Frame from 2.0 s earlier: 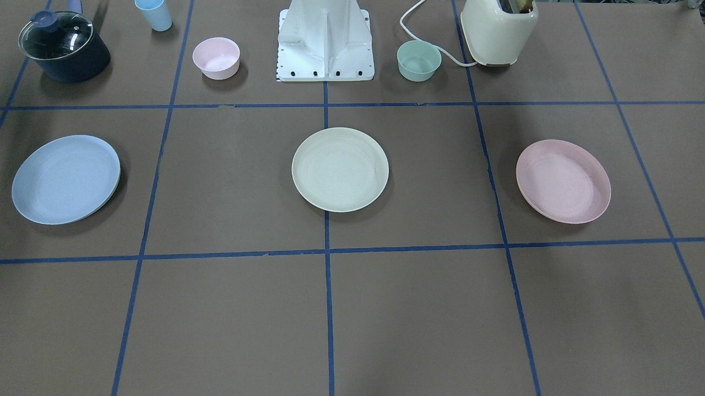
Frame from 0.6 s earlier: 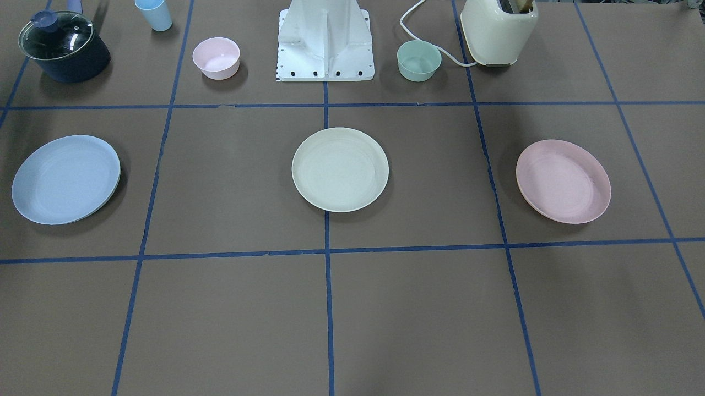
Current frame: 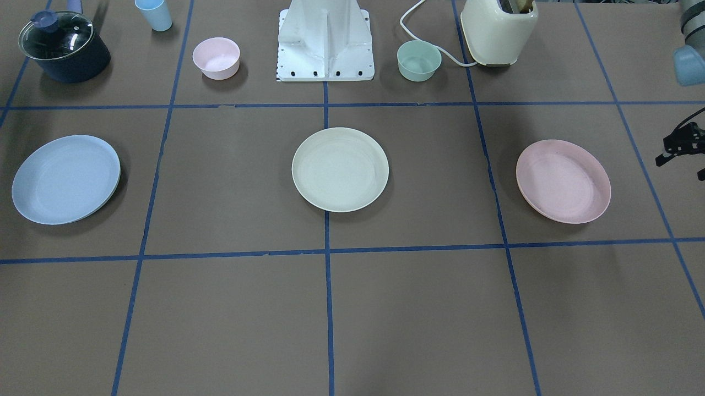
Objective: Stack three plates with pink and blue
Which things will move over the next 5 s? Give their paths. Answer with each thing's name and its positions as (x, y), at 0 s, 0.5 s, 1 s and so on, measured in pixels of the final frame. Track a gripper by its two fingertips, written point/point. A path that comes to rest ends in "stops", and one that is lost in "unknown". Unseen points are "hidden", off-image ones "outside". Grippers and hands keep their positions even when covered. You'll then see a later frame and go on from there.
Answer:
pink plate: (563, 181) (563, 181) (563, 181) (551, 181) (525, 179) (499, 177) (446, 173) (390, 167) (338, 163) stops
robot's left gripper: (696, 176)/(657, 163) (653, 183)/(619, 172) (627, 193)/(596, 182) (614, 192)/(599, 187) (597, 186)/(595, 186) (550, 180)/(548, 180) (433, 162)/(431, 162) (386, 160)/(385, 160) (386, 154)/(380, 153) (399, 151)/(369, 146) (406, 153)/(374, 147)
robot's right gripper: outside outside outside outside outside outside outside outside outside outside (7, 184)/outside

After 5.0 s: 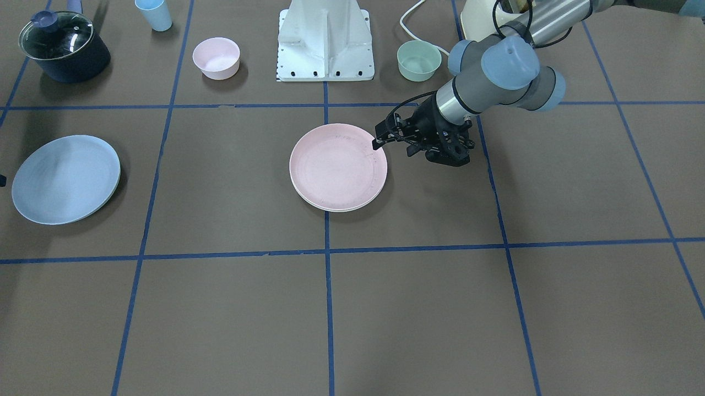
blue plate: (66, 179) (66, 179) (67, 179) (94, 175) (149, 169) (263, 159) (339, 154) (338, 158) (338, 166) stops
robot's left gripper: (406, 153)/(374, 147) (406, 153)/(374, 146) (406, 153)/(374, 147) (406, 153)/(375, 146) (409, 153)/(377, 145) (437, 153)/(404, 143) (449, 152)/(416, 141) (449, 152)/(416, 141) (449, 153)/(416, 142) (466, 160)/(434, 148) (559, 174)/(525, 160)
robot's right gripper: (4, 184)/outside (32, 188)/outside (33, 193)/(11, 199) (37, 188)/(34, 189) (96, 169)/(94, 169) (252, 156)/(250, 156) (300, 147)/(298, 147) (297, 150)/(295, 150) (301, 152)/(284, 152) (254, 172)/(222, 169) (105, 205)/(68, 205)

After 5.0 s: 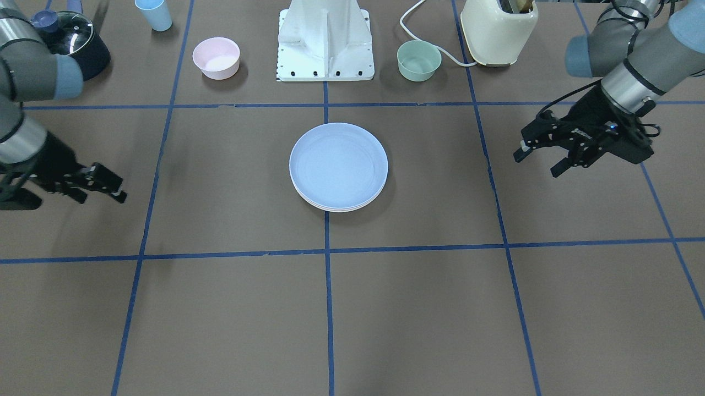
robot's left gripper: (550, 174)/(516, 160) (666, 176)/(624, 161) outside outside outside outside outside outside outside stops
robot's right gripper: (120, 202)/(83, 203) outside outside outside outside outside outside outside outside stops

